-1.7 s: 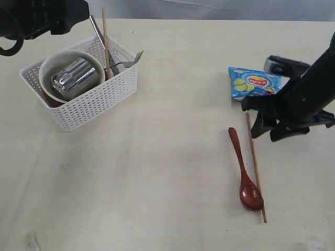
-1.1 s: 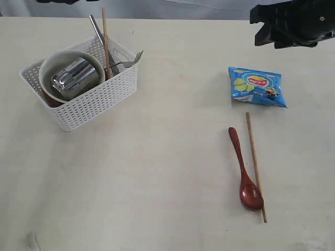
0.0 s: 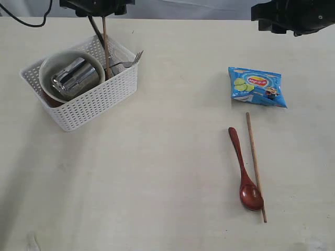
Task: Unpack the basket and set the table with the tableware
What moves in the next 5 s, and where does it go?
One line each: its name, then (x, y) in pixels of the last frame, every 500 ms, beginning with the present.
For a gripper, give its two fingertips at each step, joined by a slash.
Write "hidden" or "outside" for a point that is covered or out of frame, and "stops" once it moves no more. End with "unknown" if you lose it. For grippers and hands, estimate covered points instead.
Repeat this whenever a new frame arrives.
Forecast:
wooden chopstick: (107, 51) (106, 51) (105, 51) (105, 51) (104, 46) (100, 38) (96, 46) (92, 53) (98, 58) (126, 58) (154, 57)
robot's left gripper: (99, 12)/(125, 10) (109, 12)/(116, 11) (104, 15)/(119, 14) (110, 26)/(113, 25) (110, 21)/(112, 21) outside outside outside outside outside outside
robot's right gripper: (259, 27)/(279, 26) (259, 26)/(279, 25) (259, 24)/(280, 24) (259, 24)/(280, 23) (259, 23)/(280, 23) (259, 22)/(279, 22) (157, 41)/(179, 38) (86, 52)/(122, 41) (79, 52)/(115, 41) (92, 57)/(104, 53) (106, 64)/(109, 63)

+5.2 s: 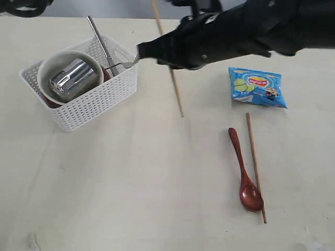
wooden chopstick: (167, 56) (283, 122) (279, 141) (276, 159) (276, 166) (277, 165) (272, 166) stops
robot's left gripper: outside outside outside outside outside outside outside outside outside outside (80, 22)/(105, 14)
robot's right gripper: (160, 58)/(162, 58) (271, 120)/(273, 120) (277, 160)/(280, 160) (268, 164)/(271, 164) (268, 168)/(271, 169) (269, 168)/(272, 169) (260, 162)/(280, 165) (256, 138)/(275, 141) (253, 58)/(273, 61) (255, 34)/(274, 34) (255, 31)/(275, 30)

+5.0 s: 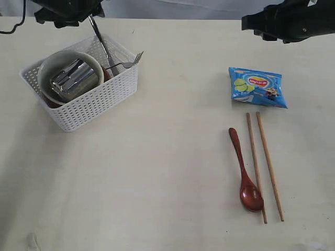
steel table knife: (105, 51) (105, 51) (99, 52) (100, 38) (104, 39) (108, 40) (117, 52) (135, 64) (147, 68) (153, 64) (158, 66)
steel fork: (109, 67) (109, 67) (89, 87) (89, 84) stops
robot's left gripper: (80, 22)/(105, 14) (83, 30)/(102, 23) (93, 24)/(94, 24) (90, 1)/(91, 0) outside outside outside (155, 6)/(155, 6) outside outside outside
robot's right gripper: (255, 31)/(275, 30) (255, 29)/(275, 28) (255, 29)/(275, 28) (255, 28)/(275, 27) (255, 27)/(275, 26) (243, 29)/(263, 27) (198, 33)/(223, 25) (141, 48)/(173, 36) (132, 50)/(164, 42) (139, 48)/(146, 46) (141, 48)/(148, 47)

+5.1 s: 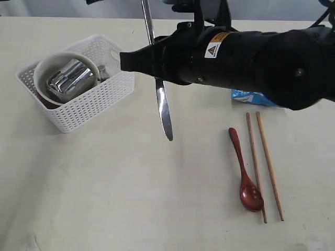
steel table knife: (158, 68) (147, 126) (123, 153) (114, 165) (119, 167) (121, 165) (122, 168) (115, 170) stops
robot's left gripper: outside outside outside outside outside outside outside outside outside outside (39, 13)/(61, 19)
robot's right gripper: (143, 58)/(149, 58) (128, 124)/(135, 124) (113, 152)/(120, 153) (108, 163)/(115, 165) (113, 161)/(120, 162) (115, 159)/(121, 160) (109, 154)/(129, 158) (105, 159)/(123, 163) (109, 166)/(122, 168) (179, 81)/(192, 79) (257, 55)/(269, 52)

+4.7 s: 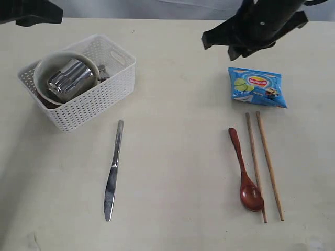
shiny steel cup: (71, 80) (71, 80) (71, 80) (71, 80) (71, 80) (70, 77) (67, 52) (77, 27) (97, 15) (115, 16) (136, 24)
robot's left gripper: (54, 13)/(65, 16) (56, 36)/(75, 48) (52, 50)/(82, 71) (57, 69)/(85, 89) (62, 76)/(86, 93) (63, 77)/(87, 94) (55, 43)/(83, 60) (62, 11)/(93, 26) outside/(120, 18) outside/(141, 19) (131, 8)/(162, 33)
robot's right gripper: (226, 59)/(238, 56) (258, 60)/(269, 57) (255, 57)/(266, 54) (254, 56)/(265, 52) (253, 55)/(264, 52) (252, 54)/(263, 50) (251, 52)/(263, 49) (250, 50)/(261, 47) (248, 47)/(259, 44) (233, 5)/(245, 2) outside

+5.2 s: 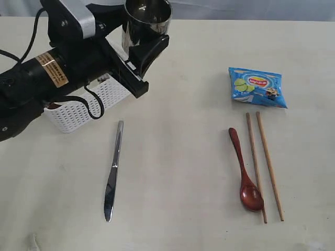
shiny steel cup: (147, 27) (152, 33) (162, 31) (196, 33) (168, 75) (149, 88) (143, 87) (138, 86) (134, 85) stops
robot's left gripper: (139, 13)/(168, 41) (146, 18)/(174, 48) (146, 18)/(174, 47) outside/(135, 5) outside outside outside outside outside outside (6, 2)/(16, 1)
robot's right gripper: outside (154, 26)/(167, 21) (161, 27)/(165, 25) (211, 16)/(215, 14) (179, 72)/(182, 71) (152, 84)/(155, 83) (140, 84)/(143, 83) (140, 77)/(142, 76) (133, 81)/(146, 74) (129, 29)/(148, 17) (83, 31)/(104, 18)

